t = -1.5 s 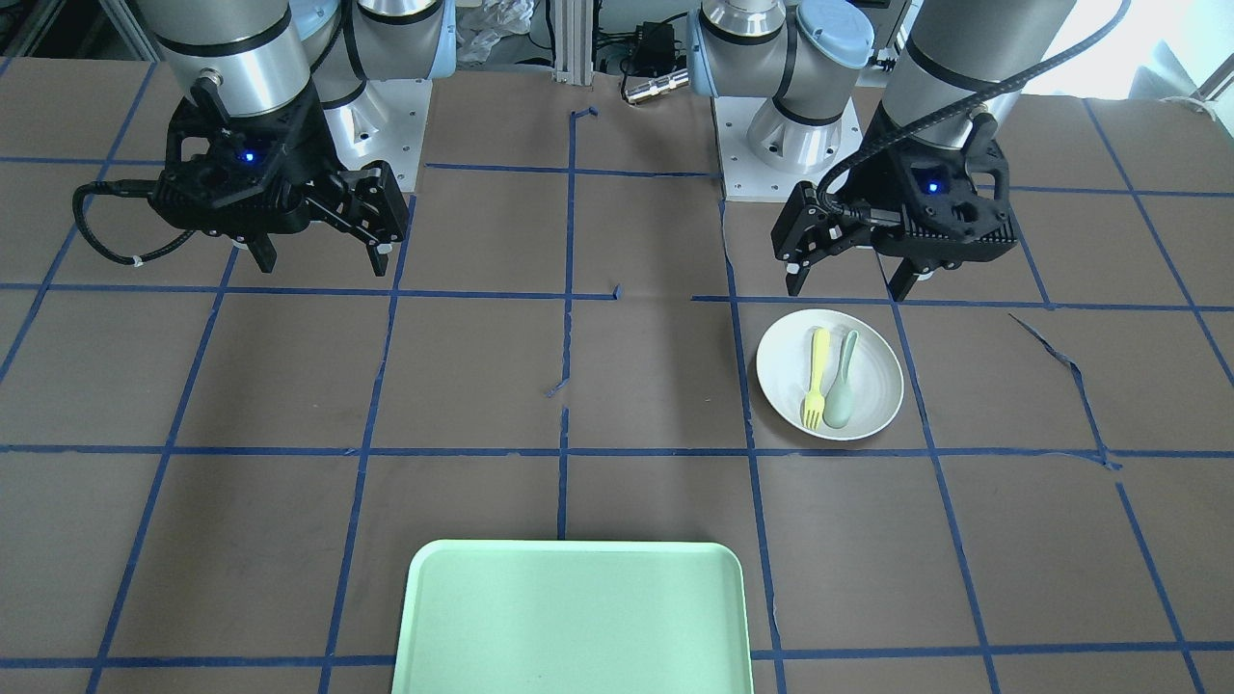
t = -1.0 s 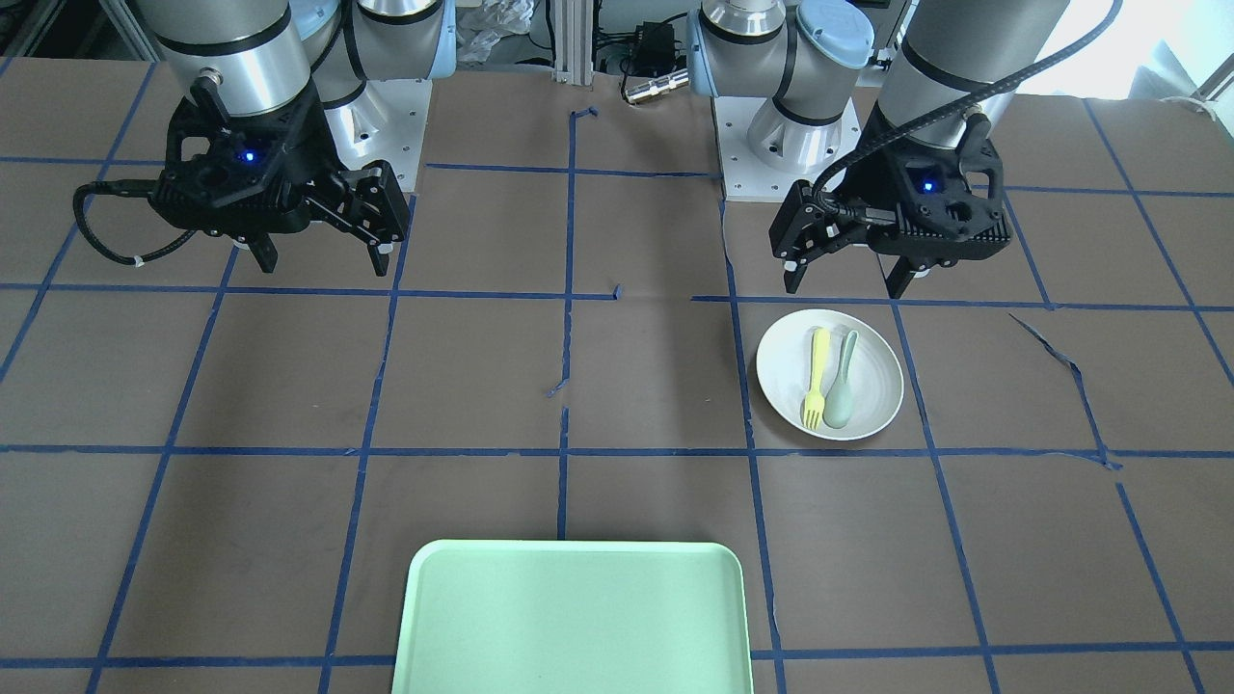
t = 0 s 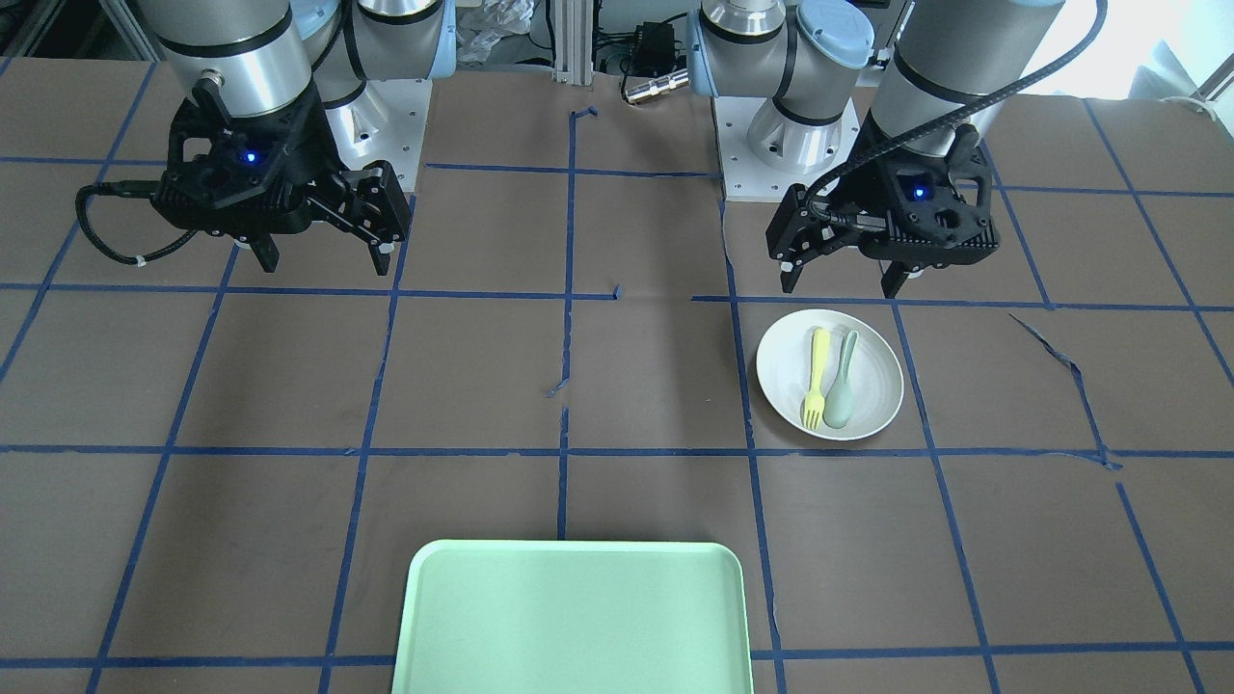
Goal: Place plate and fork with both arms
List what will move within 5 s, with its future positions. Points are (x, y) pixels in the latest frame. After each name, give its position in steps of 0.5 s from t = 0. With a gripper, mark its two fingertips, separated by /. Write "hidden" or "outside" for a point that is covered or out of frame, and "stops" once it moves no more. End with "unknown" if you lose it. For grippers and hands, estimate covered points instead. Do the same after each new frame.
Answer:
white round plate: (829, 374) (829, 374) (829, 374) (829, 374) (829, 374) (826, 385) (822, 398) (791, 439) (722, 522) (654, 604) (606, 660)
yellow plastic fork: (816, 378) (816, 378) (816, 378) (816, 378) (816, 378) (813, 390) (811, 404) (782, 447) (715, 529) (649, 611) (602, 665)
pale green spoon: (841, 380) (841, 380) (841, 380) (841, 380) (841, 380) (839, 389) (836, 400) (808, 441) (743, 523) (679, 605) (632, 659)
robot's left gripper: (879, 292)/(787, 287) (879, 292)/(787, 287) (905, 306)/(816, 302) (955, 356)/(882, 355) (932, 379)/(879, 376) (912, 391)/(879, 389) (891, 393)/(886, 393) (885, 417)/(883, 416) (842, 493)/(839, 492) (760, 614)/(757, 613) (682, 685)/(679, 685)

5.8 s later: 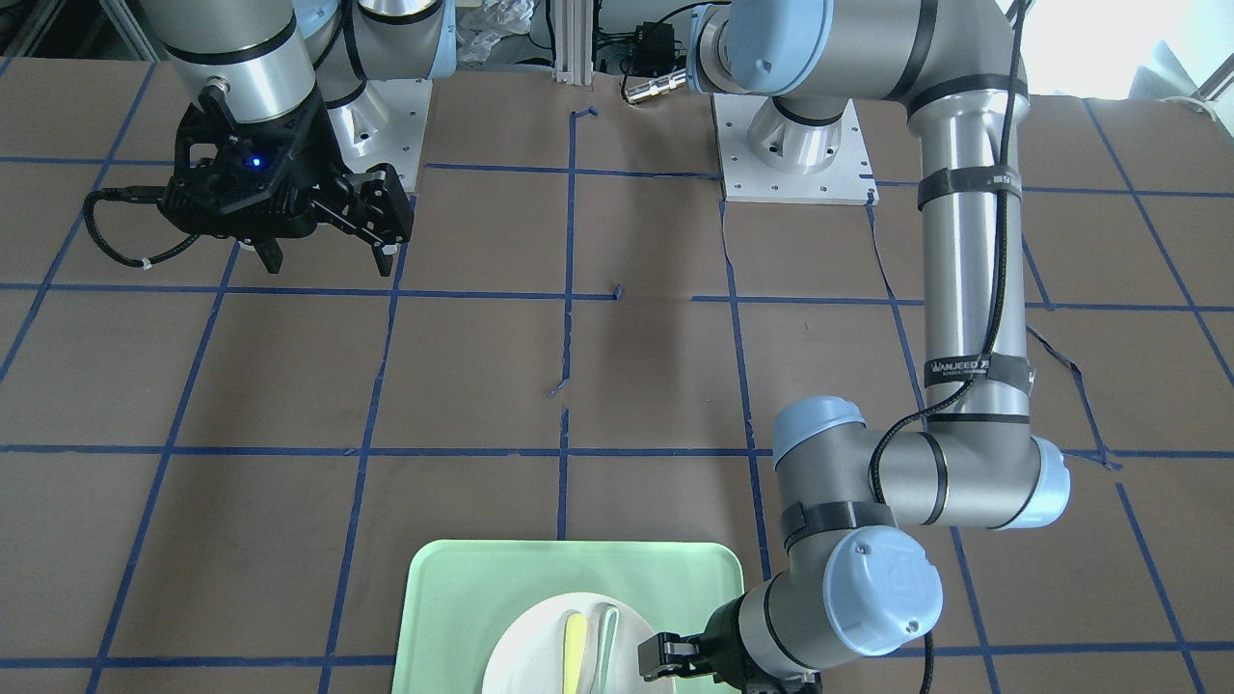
robot's left gripper: (702, 673)/(647, 672) (777, 563)/(693, 562) (812, 386)/(724, 387) (839, 308)/(748, 311) stops
robot's right gripper: (384, 269)/(283, 266) (385, 269)/(283, 266) (384, 269)/(283, 266) (385, 269)/(283, 266) (388, 295)/(286, 292) (447, 440)/(349, 442) (562, 611)/(475, 602) (598, 629)/(525, 622) (594, 637)/(540, 632) stops

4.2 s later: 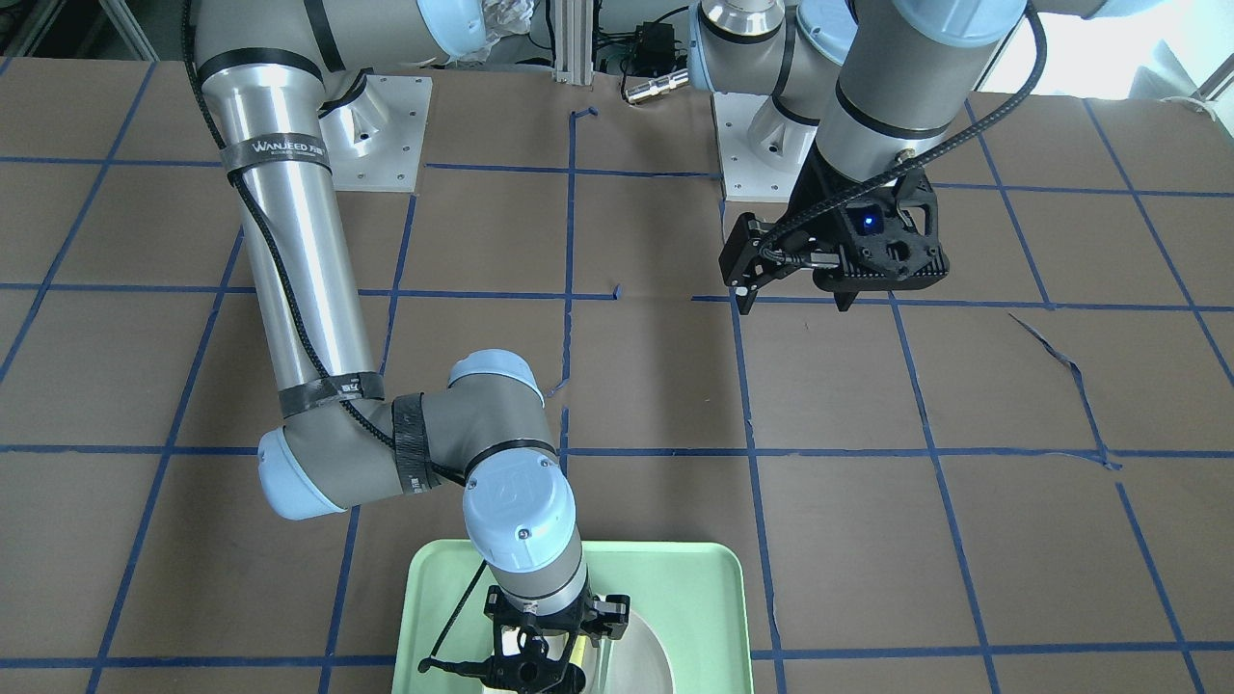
yellow plastic fork: (573, 684) (573, 684) (573, 684) (570, 685) (566, 686) (563, 686) (561, 686) hidden hidden hidden (443, 690)
robot's right gripper: (596, 638)/(543, 633) (592, 638)/(547, 634) (591, 638)/(547, 635) (593, 647)/(548, 645) (592, 656)/(547, 655) (577, 659)/(553, 658) (571, 658)/(549, 658) (480, 680)/(455, 683) (454, 661)/(429, 664) (466, 637)/(393, 646) (414, 512)/(312, 524)

